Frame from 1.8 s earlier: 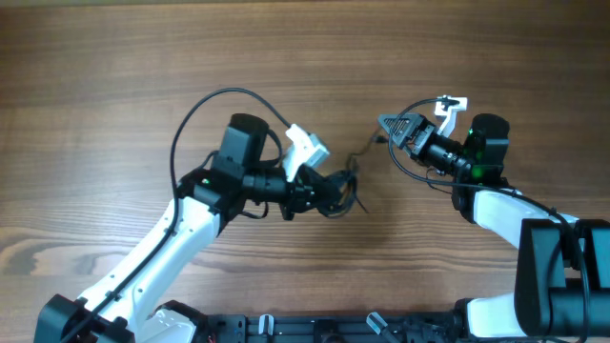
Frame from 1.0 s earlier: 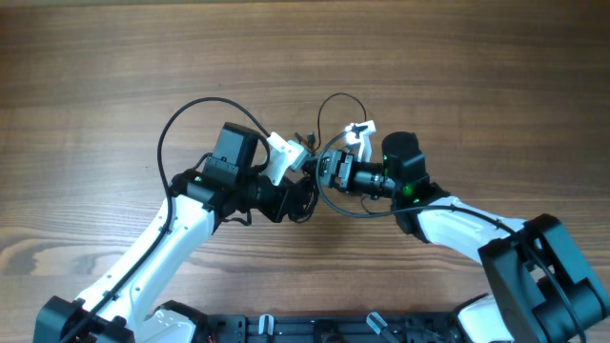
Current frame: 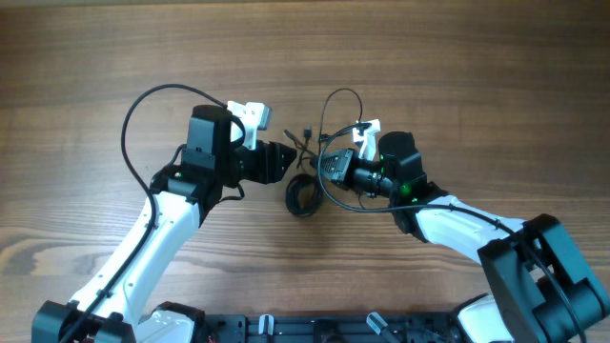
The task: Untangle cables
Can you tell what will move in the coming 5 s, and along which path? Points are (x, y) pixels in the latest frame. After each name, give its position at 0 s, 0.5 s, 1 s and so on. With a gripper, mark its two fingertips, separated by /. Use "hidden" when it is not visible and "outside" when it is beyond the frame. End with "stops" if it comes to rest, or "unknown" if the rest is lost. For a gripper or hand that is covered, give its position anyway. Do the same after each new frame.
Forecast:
thick black cable: (305, 186) (305, 191) (304, 195) (296, 178) (293, 157) (324, 152) (357, 160) (348, 162) (346, 164) (344, 166) (343, 168)
thin black cable: (308, 175) (306, 182) (304, 186) (298, 172) (297, 153) (326, 149) (360, 148) (338, 143) stops
thin black USB cable: (319, 154) (311, 161) (305, 167) (299, 162) (297, 154) (326, 150) (360, 150) (348, 148) stops
robot's left gripper: (273, 149)/(295, 153) (283, 180)/(302, 189) (305, 197)/(306, 198) (248, 160)/(249, 160) (226, 152)/(226, 152) (205, 150)/(205, 150) (145, 143)/(145, 143) (219, 138)/(245, 120) (228, 155)/(259, 136) (228, 156)/(259, 137) (261, 145)/(293, 136)
robot's right gripper: (313, 161)/(313, 162) (302, 162)/(302, 162) (297, 177)/(297, 176) (325, 163)/(326, 163) (367, 159)/(367, 159) (420, 143)/(420, 144) (469, 143)/(469, 143) (378, 143)/(394, 159) (406, 159)/(434, 182) (401, 182)/(425, 198) (367, 172)/(368, 173)

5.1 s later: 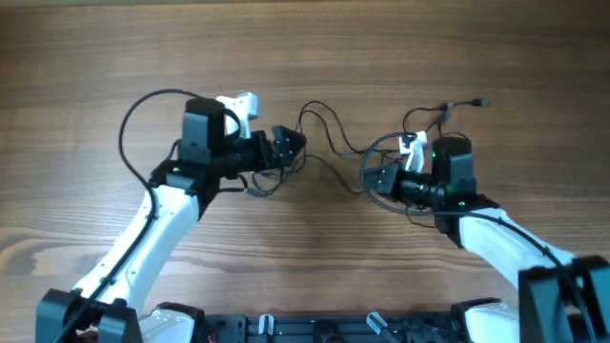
thick black cable: (343, 169) (360, 161) (377, 154) (402, 135) (445, 121) (486, 116) (542, 154) (512, 138) (539, 145) stops
thin black cable: (335, 143) (335, 144) (335, 146) (335, 147) (335, 147) (335, 147) (338, 155) stops
thin black USB cable: (348, 146) (349, 148) (350, 151) (351, 152) (351, 153) (351, 154) (353, 162) stops
robot's left gripper: (272, 144)/(304, 139) (301, 149)/(337, 152) (305, 179)/(306, 179) (295, 183)/(295, 183) (295, 182)/(295, 182) (276, 184)/(276, 184) (237, 191)/(243, 187) (238, 190)/(244, 186) (242, 189)/(263, 175) (236, 192)/(273, 170) (236, 192)/(273, 170)
robot's right gripper: (361, 174)/(361, 174) (355, 172)/(355, 172) (389, 142)/(389, 142) (494, 68)/(494, 68) outside outside outside outside outside (505, 109)/(536, 132) (507, 149)/(508, 149)

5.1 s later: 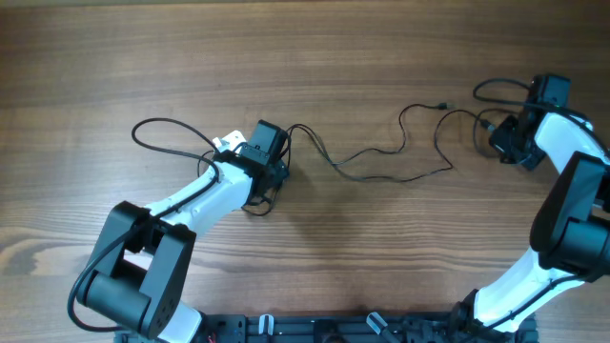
thick black cable: (541, 146) (558, 161) (574, 176) (591, 191) (591, 191) (591, 191) (591, 191) (590, 191) (590, 191) (590, 191) hidden
thin black cable: (338, 155) (338, 155) (338, 155) (338, 155) (333, 156) (329, 156) (331, 147) (333, 139) (350, 115) (424, 90) (545, 75)
thin black USB cable: (353, 162) (353, 162) (353, 162) (353, 162) (346, 160) (341, 158) stops
robot's left gripper: (236, 192)/(273, 170) (236, 192)/(273, 170) (236, 192)/(273, 170) (236, 192)/(273, 170) (236, 192)/(274, 172) (169, 172)/(216, 143) (128, 203)/(174, 170) stops
robot's right gripper: (508, 152)/(508, 152) outside outside outside (566, 153)/(583, 196) (416, 126)/(450, 144) (290, 136)/(322, 127) (284, 147)/(284, 146) (312, 104)/(312, 104) (465, 6)/(466, 6) outside

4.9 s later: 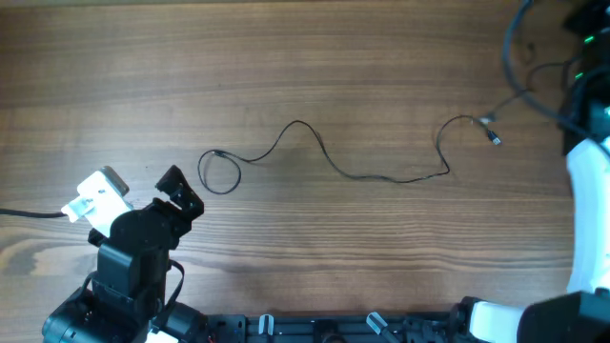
thin black cable: (539, 78) (573, 63) (579, 73) (571, 77) (570, 74) (570, 74) (568, 68) (564, 65) stops
thin black USB cable: (338, 157) (338, 157) (338, 157) (338, 157) (338, 157) (338, 157) (338, 157) (338, 157) (338, 157) (333, 157) (325, 157)
robot's right gripper: outside outside outside (606, 57)/outside outside outside outside (600, 63)/outside (540, 63)/(567, 99) (434, 115)/(466, 136) (432, 113)/(432, 113)

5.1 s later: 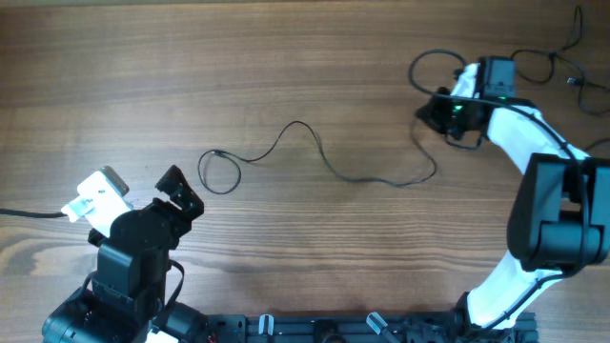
thin black USB cable: (324, 157) (293, 166) (262, 176) (243, 181) (243, 181) (243, 181) (264, 186) (292, 172) (316, 166) (329, 163) (330, 163)
robot's left gripper: (128, 203)/(174, 170) (128, 203)/(174, 170) (128, 203)/(174, 170) (129, 199)/(175, 166) (159, 174)/(211, 173) (190, 172)/(225, 174) (233, 167)/(234, 167) (268, 120)/(268, 120) (303, 113)/(303, 113) stops
robot's right gripper: (413, 113)/(413, 113) (293, 136)/(295, 135) (288, 140)/(325, 134) (318, 119)/(362, 118) (330, 123)/(376, 123) (371, 119)/(417, 127) (365, 123)/(409, 129) (358, 138)/(401, 149) (353, 166)/(390, 185) (360, 172)/(375, 182) (340, 154)/(344, 155)

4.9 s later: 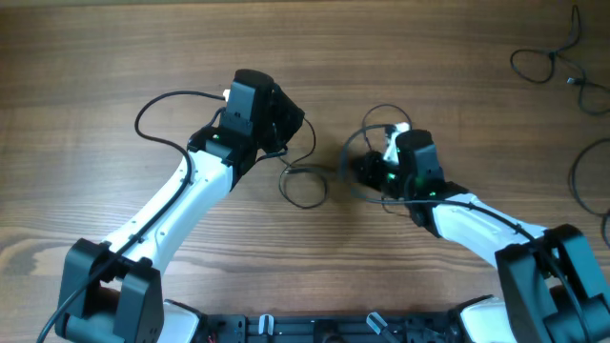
thin black USB cable: (329, 162) (333, 165) (340, 170) (375, 149) (413, 106) (440, 82) (456, 68) (456, 70) stops
robot's left gripper: (302, 113)/(302, 113) (310, 118)/(310, 118) (327, 128)/(327, 128) (282, 127)/(313, 103) (165, 179)/(214, 156) (148, 198)/(198, 174) (147, 198)/(198, 174) (112, 208)/(157, 171) (105, 211)/(149, 172) (99, 216)/(142, 176) (69, 269)/(109, 236)
robot's right gripper: (350, 161)/(353, 163) (322, 161)/(336, 152) (331, 149)/(334, 147) (385, 128)/(386, 128) (439, 67)/(439, 67) (461, 21)/(461, 21) (471, 57)/(471, 57) (471, 49)/(471, 49) (448, 64)/(492, 57) outside (508, 8)/outside

